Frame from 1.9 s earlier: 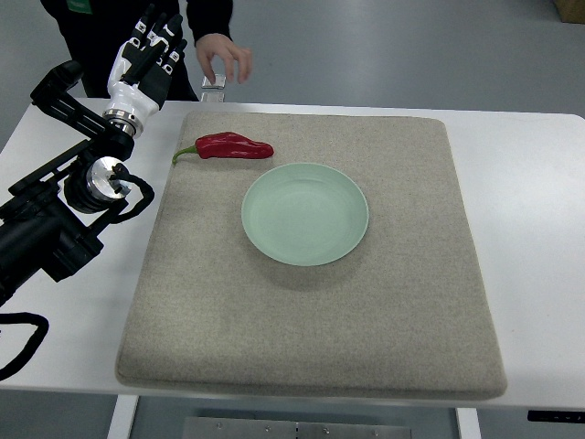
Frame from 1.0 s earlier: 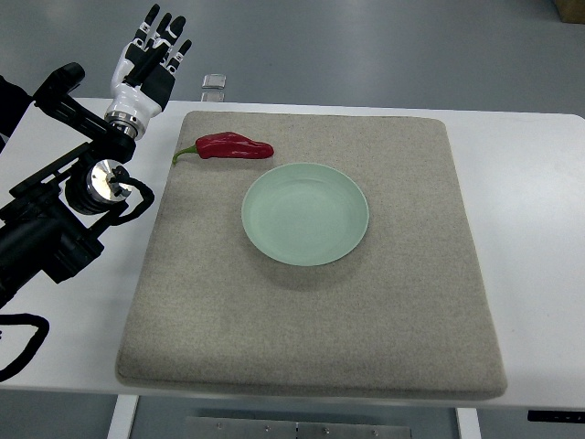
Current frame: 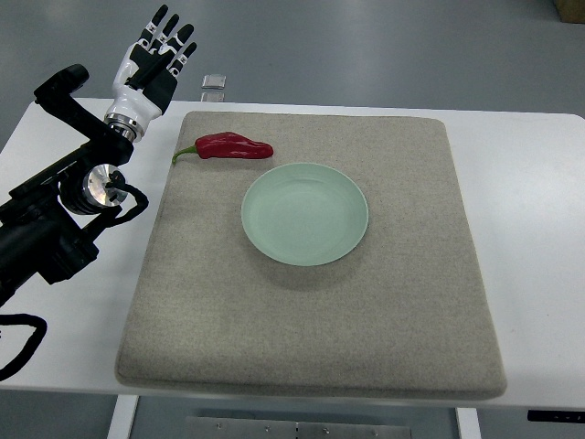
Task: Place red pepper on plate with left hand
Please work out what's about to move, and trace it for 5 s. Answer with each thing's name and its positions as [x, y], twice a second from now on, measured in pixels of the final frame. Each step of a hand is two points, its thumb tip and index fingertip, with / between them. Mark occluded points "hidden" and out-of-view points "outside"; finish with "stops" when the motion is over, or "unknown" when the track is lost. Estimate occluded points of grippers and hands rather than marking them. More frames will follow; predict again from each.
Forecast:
left robot hand: [190, 27]/[165, 7] [223, 62]/[196, 17] [242, 83]/[219, 16] [236, 118]/[236, 50] [227, 148]/[245, 84] [221, 165]/[247, 107] [220, 164]/[244, 118] [222, 163]/[241, 130] [221, 160]/[239, 133] [223, 161]/[239, 134] [227, 157]/[242, 131]

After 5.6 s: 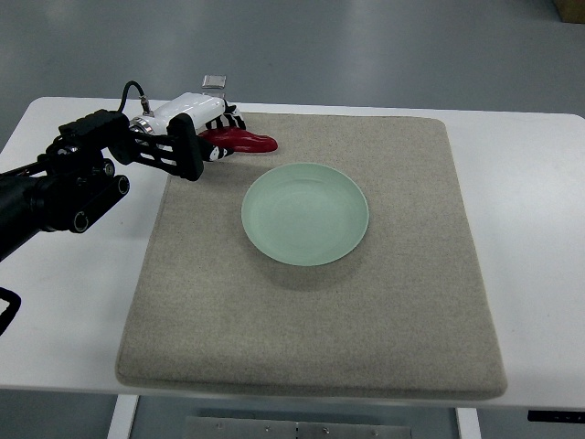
red pepper: [233, 141] [310, 152] [319, 193] [315, 199] [315, 202] stops
left robot hand: [232, 152]/[245, 127] [306, 163]/[326, 140] [314, 203]/[336, 183] [311, 209]/[333, 191] [311, 209]/[338, 182] [308, 182]/[342, 112] [275, 61]/[246, 1] [183, 9]/[148, 0] [178, 21]/[144, 13] [174, 33]/[140, 26] [171, 40]/[138, 34]

